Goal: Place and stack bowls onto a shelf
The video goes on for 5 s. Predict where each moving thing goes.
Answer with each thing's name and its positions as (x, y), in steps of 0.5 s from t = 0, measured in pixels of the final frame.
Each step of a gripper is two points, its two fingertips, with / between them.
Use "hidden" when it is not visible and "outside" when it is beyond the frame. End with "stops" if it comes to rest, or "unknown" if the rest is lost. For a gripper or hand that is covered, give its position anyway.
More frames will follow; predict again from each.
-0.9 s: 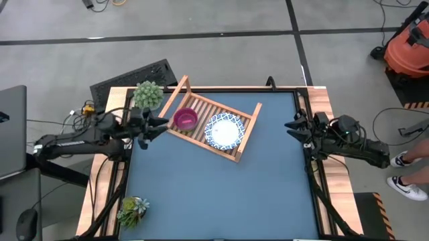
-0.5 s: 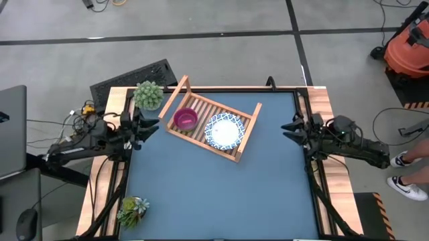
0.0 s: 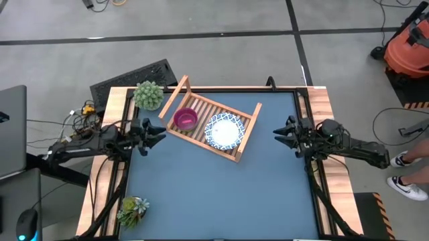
robot's left gripper: (167, 130)/(166, 135) (168, 136)/(167, 143) (168, 140)/(167, 146) (169, 149)/(167, 156) stops
robot's right gripper: (276, 137)/(274, 131) (272, 143)/(270, 137) stops

